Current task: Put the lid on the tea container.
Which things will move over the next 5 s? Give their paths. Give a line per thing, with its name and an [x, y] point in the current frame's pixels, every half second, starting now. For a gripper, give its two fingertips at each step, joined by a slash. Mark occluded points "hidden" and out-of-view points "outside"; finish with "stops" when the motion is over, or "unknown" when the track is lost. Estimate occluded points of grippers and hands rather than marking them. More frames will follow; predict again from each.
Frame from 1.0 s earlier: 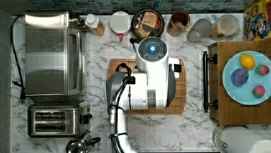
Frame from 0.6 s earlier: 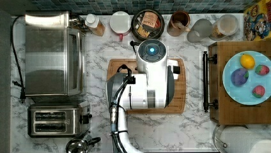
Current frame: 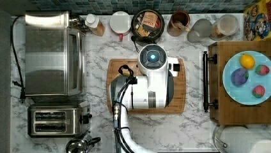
gripper: [156, 77]/[150, 69] [156, 75]/[149, 68] [156, 63]/[150, 55] [158, 41]/[151, 32] [156, 22]/[149, 14] [155, 22]/[148, 14] [156, 22]/[149, 15] [151, 28]/[144, 21] [151, 27]/[144, 20] [152, 24]/[145, 18] [152, 27]/[144, 19]

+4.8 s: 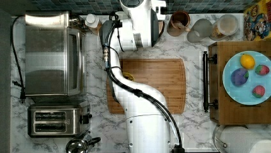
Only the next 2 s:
gripper: [151, 26]/[145, 19] [154, 32]/[141, 19] stops

